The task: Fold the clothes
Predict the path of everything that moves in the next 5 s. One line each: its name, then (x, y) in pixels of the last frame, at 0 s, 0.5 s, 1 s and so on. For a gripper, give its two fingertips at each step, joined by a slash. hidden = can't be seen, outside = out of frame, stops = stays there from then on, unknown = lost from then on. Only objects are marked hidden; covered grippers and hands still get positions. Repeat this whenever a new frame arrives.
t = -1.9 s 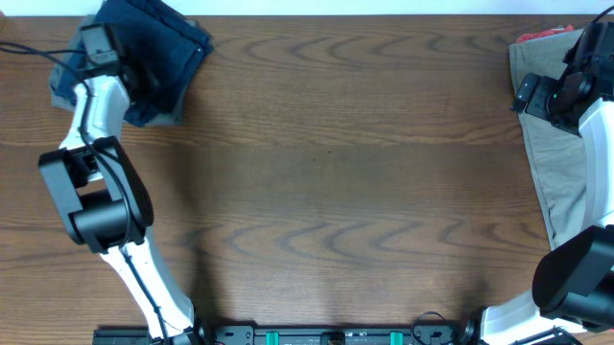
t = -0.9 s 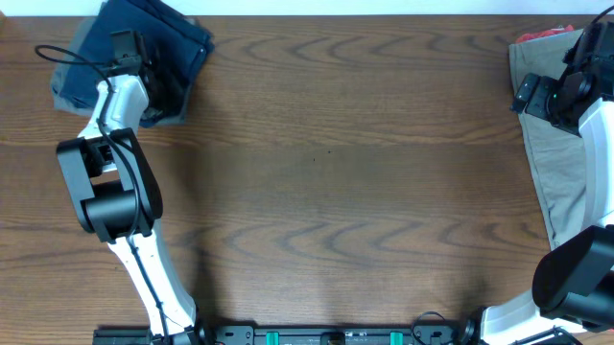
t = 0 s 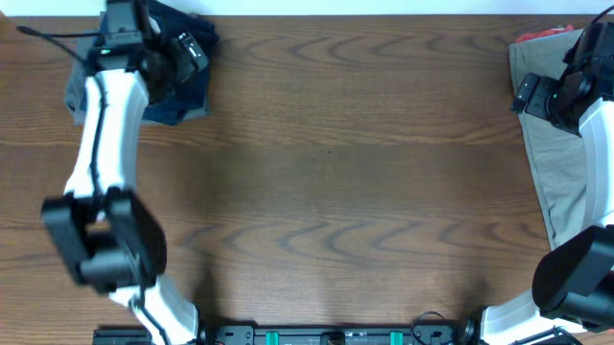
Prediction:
left gripper: (163, 40)/(204, 63) (129, 86)/(190, 125) (169, 182)/(222, 222) (172, 181)/(225, 216) (176, 183)/(227, 210) (180, 190)/(229, 203) (184, 197)/(231, 196) (172, 197)/(219, 192) (162, 197)/(210, 189) stops

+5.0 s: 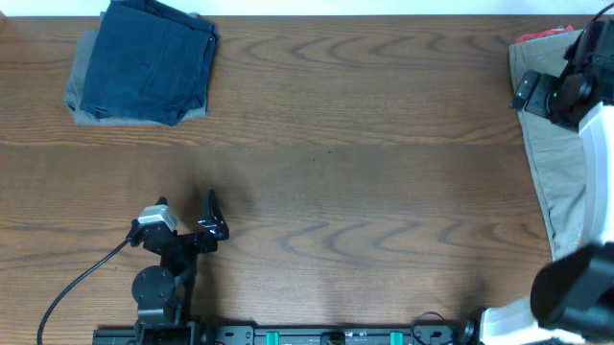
right gripper: (512, 106)/(566, 58) (511, 119)/(595, 54) (554, 154)/(608, 145) (519, 177)/(586, 182) (456, 186)/(518, 178) (445, 187)/(499, 183) (446, 187)/(499, 187) (447, 188)/(500, 189) stops

